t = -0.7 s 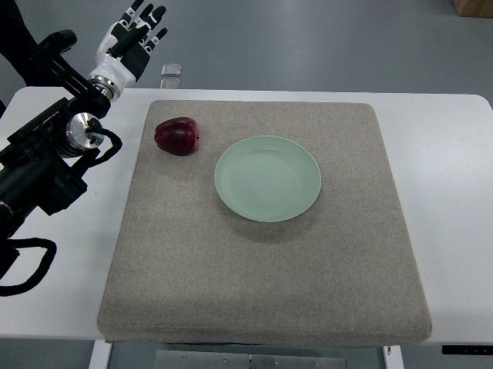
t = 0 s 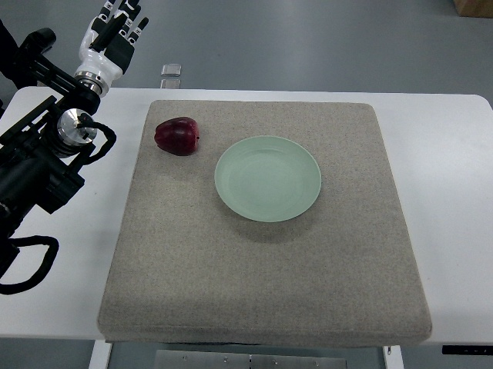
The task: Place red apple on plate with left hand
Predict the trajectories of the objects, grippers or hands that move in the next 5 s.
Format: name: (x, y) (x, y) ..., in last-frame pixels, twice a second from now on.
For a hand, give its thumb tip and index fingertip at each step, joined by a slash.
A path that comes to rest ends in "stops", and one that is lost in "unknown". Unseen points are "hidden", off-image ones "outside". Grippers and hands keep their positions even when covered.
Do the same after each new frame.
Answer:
red apple: (177, 136) (177, 136) (177, 136) (177, 136) (177, 136) (177, 136) (177, 136) (177, 136) (178, 138) (184, 133) (205, 128)
black and white robot hand: (136, 2)/(113, 0) (166, 37)/(157, 12) (197, 71)/(201, 23) (207, 102)/(224, 44) (188, 128)/(217, 80) (173, 148)/(208, 106) (168, 156)/(202, 113) (171, 158)/(202, 117) (176, 158)/(203, 123) (185, 151)/(208, 122) (205, 147)/(230, 117)

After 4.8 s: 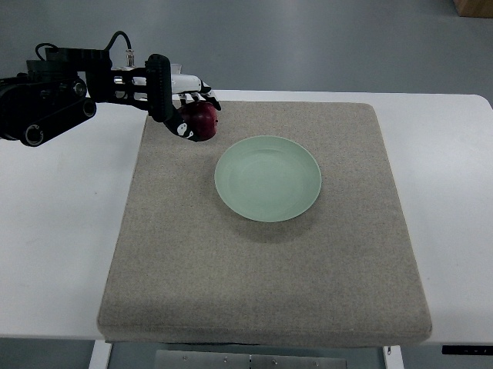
red apple: (196, 121) (220, 140) (244, 158) (258, 172) stops
black and white robot hand: (196, 140)/(220, 109) (219, 159)/(245, 129) (241, 178)/(270, 148) (253, 191)/(286, 161) (250, 190)/(288, 150) (237, 174)/(272, 129) (222, 134)/(235, 94) (208, 94)/(199, 59) (195, 58)/(168, 29) (183, 37)/(155, 18) (178, 25)/(150, 11)

